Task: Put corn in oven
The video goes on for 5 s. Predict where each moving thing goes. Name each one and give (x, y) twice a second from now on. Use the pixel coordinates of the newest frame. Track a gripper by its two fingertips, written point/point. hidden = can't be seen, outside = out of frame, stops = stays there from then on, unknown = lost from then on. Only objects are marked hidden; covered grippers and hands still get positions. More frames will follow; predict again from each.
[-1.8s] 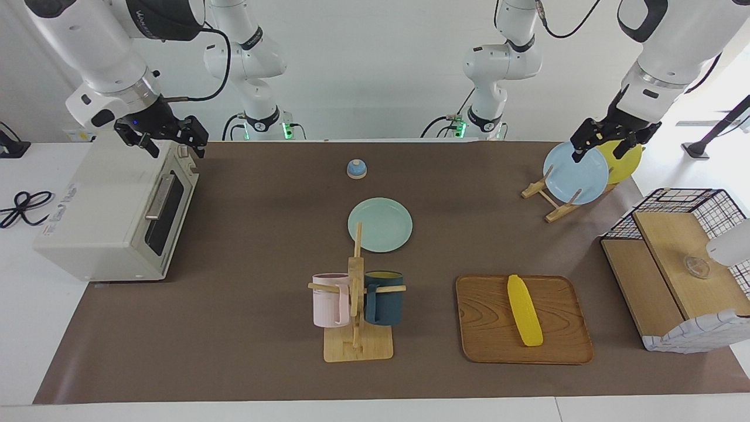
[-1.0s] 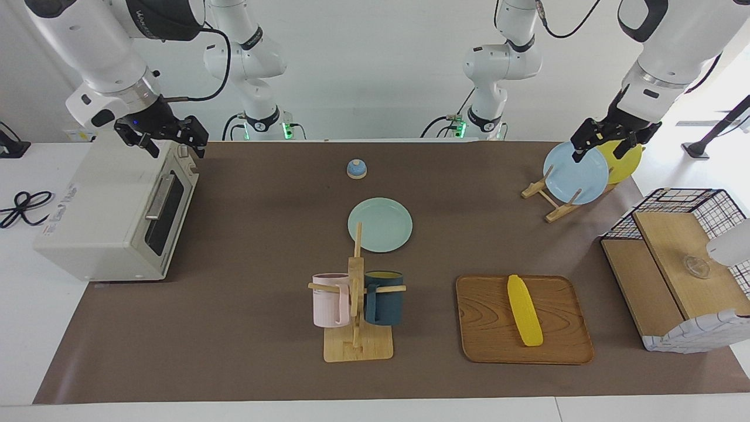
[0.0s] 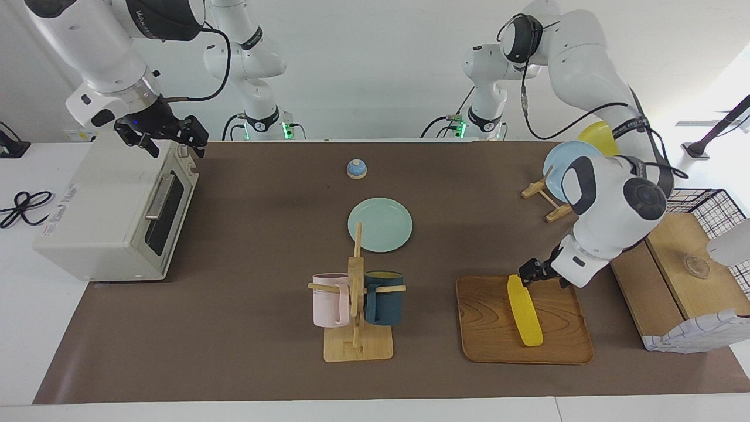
yellow corn cob: (525, 309) (525, 309) (526, 309) (526, 306) (495, 269) (427, 222) (384, 220) (381, 224) stops
oven door with glass window: (169, 215) (169, 215) (169, 215) (169, 215) (169, 215) (169, 215) (169, 215) (175, 216) (193, 222) (204, 229) (205, 231)
robot's left gripper: (528, 285)/(563, 285) (524, 311)/(559, 313) (514, 315)/(547, 319) (516, 314)/(536, 316) (478, 256)/(500, 257) (395, 220)/(414, 222) (373, 227)/(391, 229) (370, 227)/(396, 229) (437, 216)/(470, 214) (535, 191)/(571, 186) (571, 161)/(609, 155)
robot's right gripper: (158, 154)/(200, 155) (158, 154)/(200, 155) (158, 154)/(200, 155) (158, 154)/(200, 154) (165, 177)/(189, 178) (170, 183)/(170, 183) (158, 188)/(159, 188) (182, 194)/(183, 194) (223, 219)/(223, 218) (238, 233)/(238, 233) (275, 237)/(277, 237)

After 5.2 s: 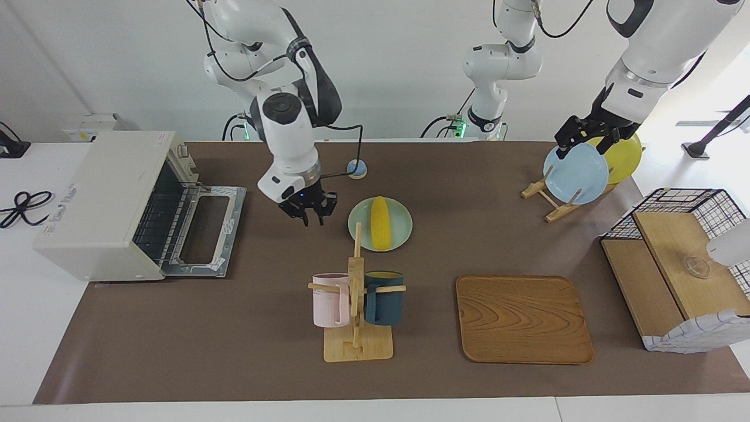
yellow corn cob: (380, 224) (380, 224) (380, 224) (379, 223) (366, 221) (326, 221) (264, 224) (195, 221) (172, 216) (157, 213) (163, 212)
pale green plate: (380, 224) (380, 224) (380, 224) (379, 224) (368, 222) (331, 222) (269, 226) (201, 222) (178, 218) (165, 213) (169, 212)
robot's right gripper: (305, 226)/(316, 225) (380, 209)/(408, 208) (405, 224)/(418, 224) (403, 225)/(414, 224) (401, 219)/(402, 219) (360, 220)/(360, 220) (269, 234)/(270, 234) (229, 221)/(230, 221) (205, 217)/(206, 217) (195, 216)/(197, 216) (189, 214)/(203, 216)

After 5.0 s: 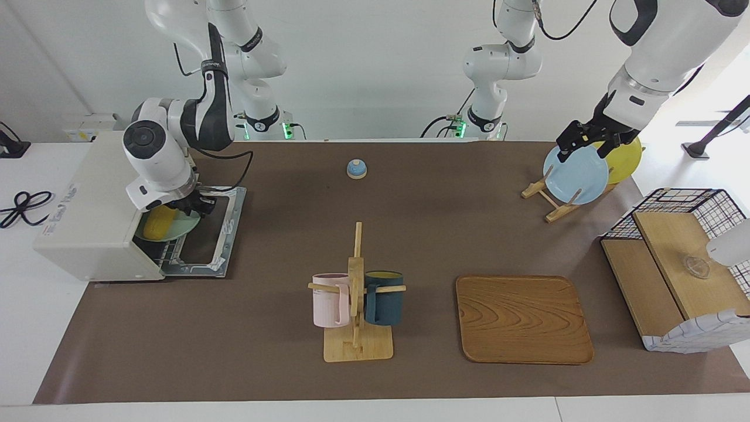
oven door with glass window: (205, 231) (205, 231) (205, 231) (204, 231) (197, 227) (178, 218) (170, 215) stops
robot's right gripper: (189, 213)/(202, 215) (213, 213)/(222, 214) (245, 228)/(245, 228) (243, 231)/(243, 231) (237, 229)/(237, 229) (187, 208)/(187, 208) (153, 168)/(153, 168) (171, 154)/(178, 154) (158, 146)/(198, 145) stops

